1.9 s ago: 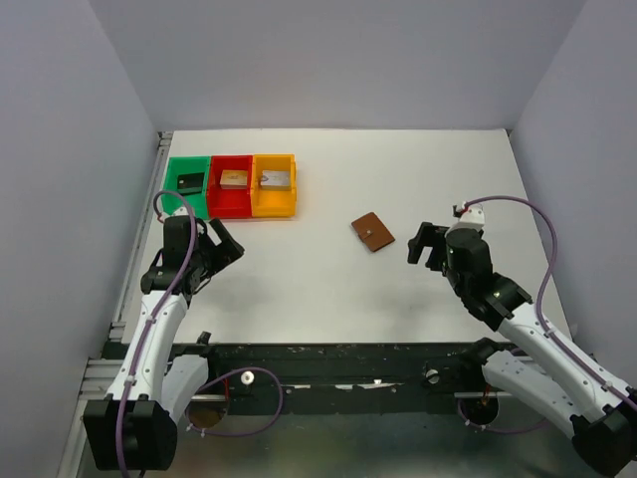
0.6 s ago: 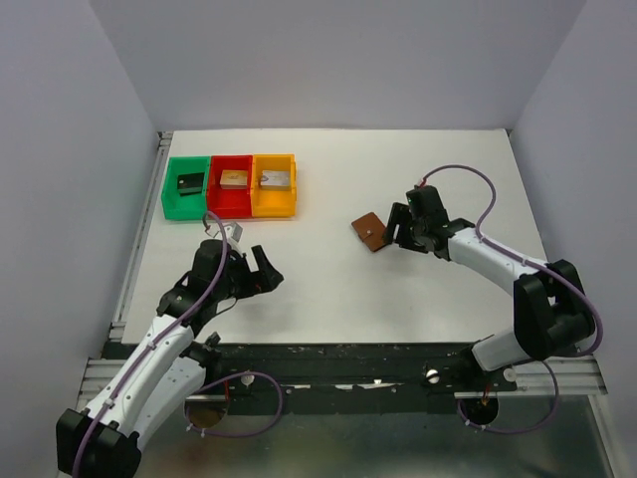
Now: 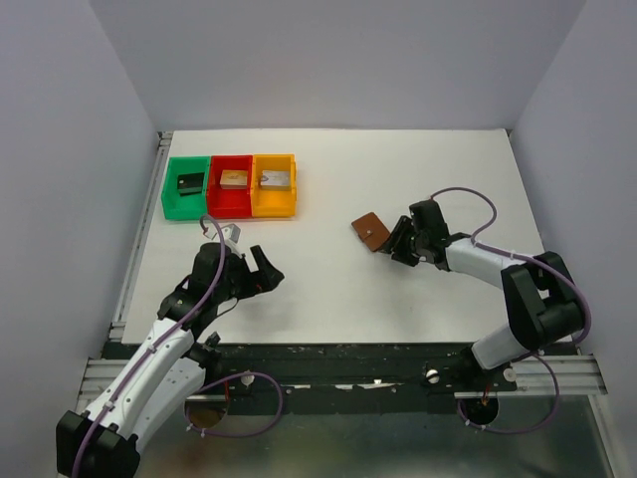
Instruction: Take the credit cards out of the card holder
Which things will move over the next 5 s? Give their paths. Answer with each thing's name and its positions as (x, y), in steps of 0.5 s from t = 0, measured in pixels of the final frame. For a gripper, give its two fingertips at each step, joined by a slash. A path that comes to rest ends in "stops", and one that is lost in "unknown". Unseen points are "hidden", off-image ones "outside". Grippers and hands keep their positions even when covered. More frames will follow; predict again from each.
brown leather card holder: (372, 232) (372, 232) (371, 231) (373, 233) (378, 240) (363, 270) (345, 306) (337, 314) (333, 315) (335, 315) (338, 315)
robot's left gripper: (256, 283)/(283, 275) (256, 283)/(283, 275) (256, 283)/(283, 275) (254, 283)/(282, 274) (253, 258)/(282, 251) (294, 234)/(314, 246) (326, 253)/(326, 277) (339, 277)/(333, 301) (342, 292)/(337, 307) (345, 298)/(340, 311) (344, 307)/(343, 308)
robot's right gripper: (381, 248)/(393, 256) (377, 243)/(386, 250) (378, 243)/(381, 247) (380, 246)/(380, 246) (391, 247)/(391, 247) (379, 278)/(379, 278) (368, 309)/(368, 309) (355, 311)/(355, 311) (355, 312)/(355, 312) (356, 314)/(356, 314) (360, 317)/(359, 311)

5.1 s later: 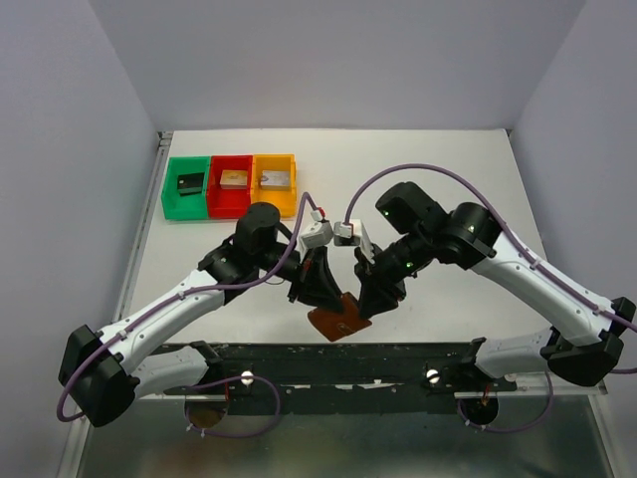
brown leather card holder: (339, 317) (329, 287) (319, 258) (315, 252) (312, 251) (309, 262) (308, 267) (307, 265) (305, 260) (303, 254) (303, 251)
robot's left gripper: (344, 308)/(344, 309) (332, 276)/(332, 276) (311, 248)/(311, 248) (301, 240)/(301, 240) (299, 240)/(299, 242) (301, 240)/(303, 261) (309, 256)/(309, 263) (307, 255)/(308, 261) (297, 226)/(300, 227) (297, 237)/(302, 234) (298, 239)/(302, 236)
robot's right gripper: (360, 317)/(360, 307) (376, 270)/(388, 252) (341, 272)/(355, 251) (326, 272)/(332, 253) (321, 267)/(322, 264) (322, 279)/(322, 275) (322, 286)/(322, 281) (325, 289)/(326, 273) (352, 244)/(367, 230) (317, 253)/(341, 234) (309, 254)/(331, 236)

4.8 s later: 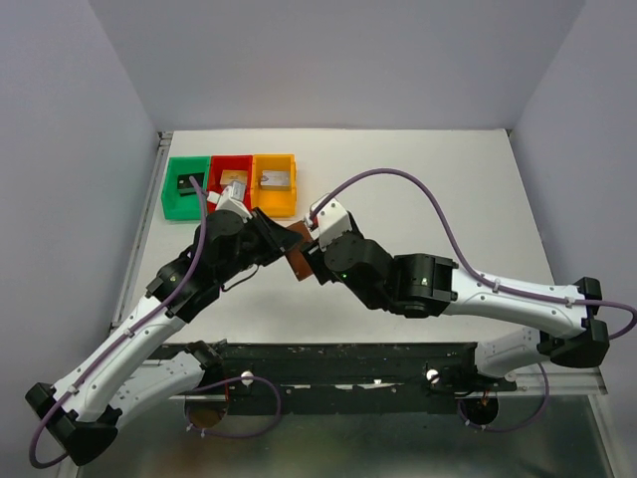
robot's left gripper: (297, 238)/(301, 235) (299, 239)/(304, 236) (299, 242)/(303, 239) (299, 243)/(303, 240) (299, 243)/(304, 240) (303, 245)/(307, 242) (306, 246)/(310, 244) stops
robot's right gripper: (311, 252)/(335, 234) (308, 254)/(329, 238) (309, 249)/(322, 240) (313, 247)/(318, 244) (321, 246)/(321, 246) (316, 249)/(328, 240) (313, 250)/(322, 243) (315, 249)/(317, 247) (316, 249)/(316, 249) (319, 247)/(319, 247) (323, 245)/(323, 245)

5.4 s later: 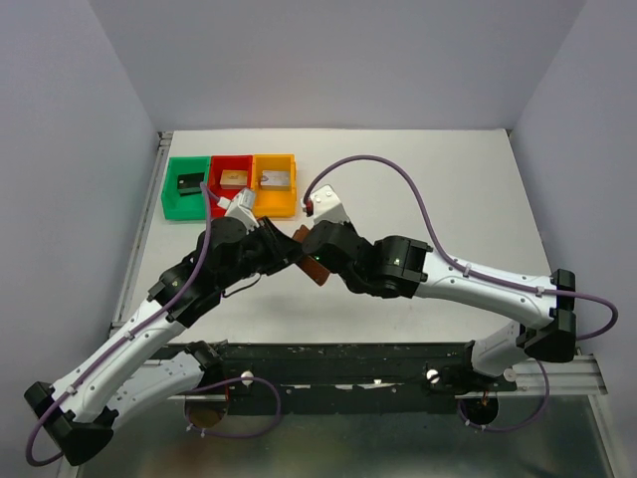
brown leather card holder: (314, 255) (317, 257) (320, 259) (324, 278) (326, 297) (324, 294) (321, 279) (316, 261) (316, 262) (317, 261) (325, 269)
robot's left gripper: (305, 250)/(309, 248) (308, 250)/(312, 248) (312, 255)/(316, 258) (324, 276)/(323, 282) (320, 289)/(318, 296) (320, 287)/(318, 294) (326, 262)/(326, 266) (312, 250)/(316, 251) (312, 252)/(317, 254) (314, 251)/(317, 253) (324, 261)/(326, 264)
robot's right gripper: (334, 240)/(334, 240) (348, 239)/(348, 239) (360, 250)/(379, 239) (349, 269)/(364, 249) (344, 279)/(354, 257) (343, 280)/(350, 265) (359, 266)/(384, 243) (332, 260)/(361, 239) (326, 260)/(350, 243) (339, 257)/(348, 251) (347, 260)/(355, 253)

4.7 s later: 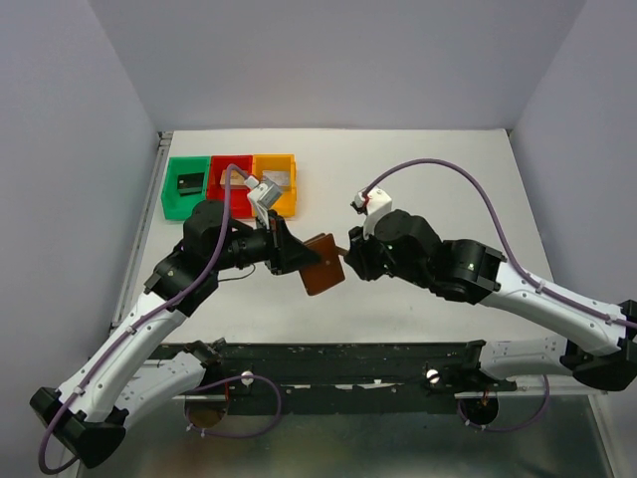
brown leather card holder: (321, 264) (327, 272) (329, 274) (329, 276) (329, 277) (327, 276) (326, 277) (325, 278) (326, 280) (329, 283) (334, 289)
robot's left gripper: (318, 255)/(321, 257) (326, 262)/(327, 265) (328, 264)/(329, 268) (329, 261)/(334, 274) (326, 256)/(329, 275) (325, 268)/(328, 283) (323, 270)/(324, 286) (319, 270)/(319, 286) (312, 269)/(312, 288) (316, 274)/(316, 285) (321, 281)/(321, 283)
robot's right gripper: (345, 257)/(353, 252) (343, 263)/(352, 256) (350, 265)/(350, 265) (356, 273)/(356, 273) (355, 278)/(355, 278) (355, 278)/(355, 278) (354, 278)/(354, 278) (353, 279)/(353, 279) (352, 279)/(352, 279) (352, 280)/(352, 280) (351, 284)/(354, 280)

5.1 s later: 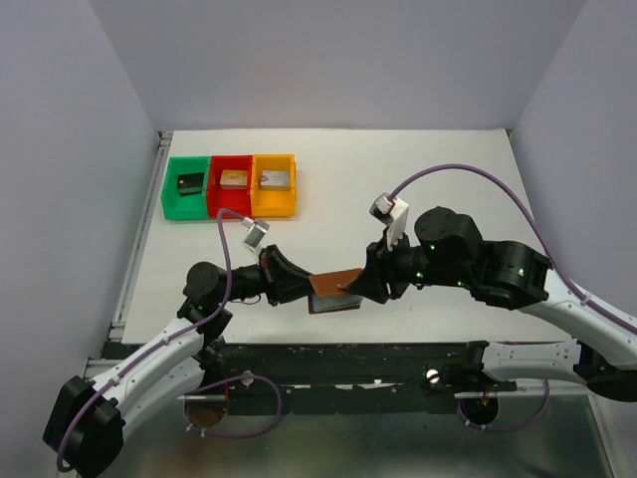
robot's left gripper: (323, 283)/(323, 284) (334, 276)/(334, 277) (334, 284)/(334, 284) (334, 282)/(334, 282) (332, 282)/(333, 282) (320, 265)/(331, 273) (302, 253)/(312, 275) (293, 255)/(299, 289) (302, 265)/(302, 297) (305, 273)/(304, 293) (308, 276)/(307, 285)
robot's right gripper: (349, 287)/(360, 276) (367, 290)/(389, 256) (354, 289)/(375, 249) (336, 291)/(352, 259) (345, 292)/(351, 280) (358, 286)/(358, 286) (358, 293)/(358, 293) (352, 292)/(352, 292) (350, 287)/(350, 287) stops

